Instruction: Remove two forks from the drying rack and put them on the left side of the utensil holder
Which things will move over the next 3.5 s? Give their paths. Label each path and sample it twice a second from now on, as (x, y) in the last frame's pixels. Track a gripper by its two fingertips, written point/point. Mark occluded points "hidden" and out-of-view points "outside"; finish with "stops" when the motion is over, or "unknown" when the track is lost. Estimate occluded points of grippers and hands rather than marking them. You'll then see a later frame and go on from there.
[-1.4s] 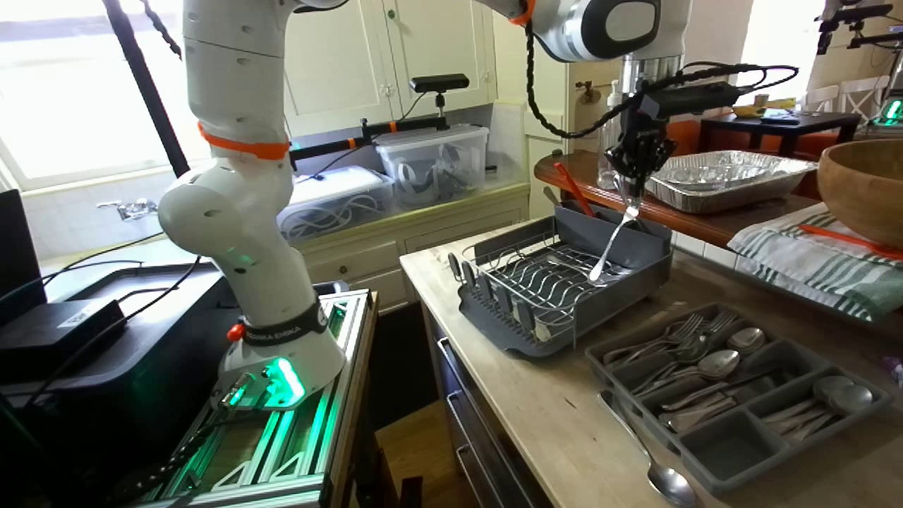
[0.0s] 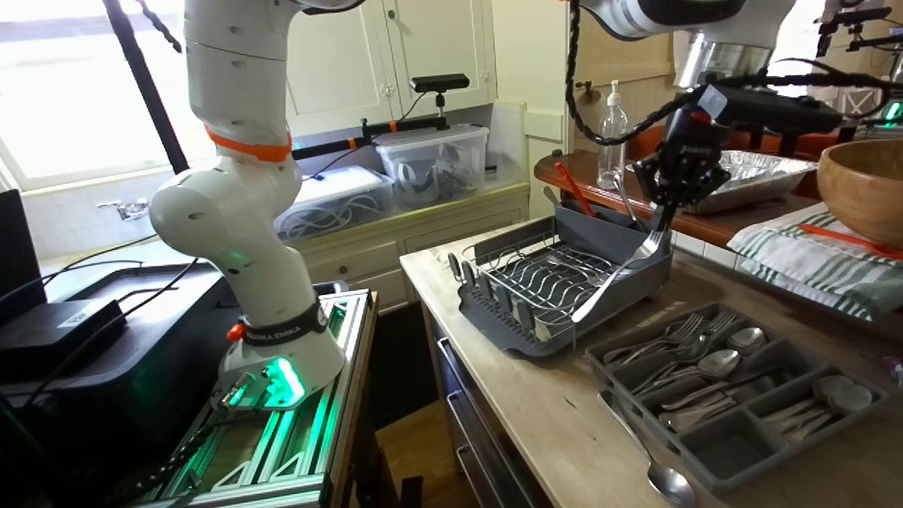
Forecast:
silver fork: (621, 274) (630, 288) (639, 302) (650, 313) (652, 319) (651, 328) (657, 340) (659, 343)
gripper: (660, 230)/(659, 230) (659, 249)/(657, 248) (674, 261)/(672, 260) (689, 281)/(688, 281) (686, 288)/(685, 288) (686, 299)/(685, 299) (701, 303)/(684, 299) (740, 260)/(699, 256)

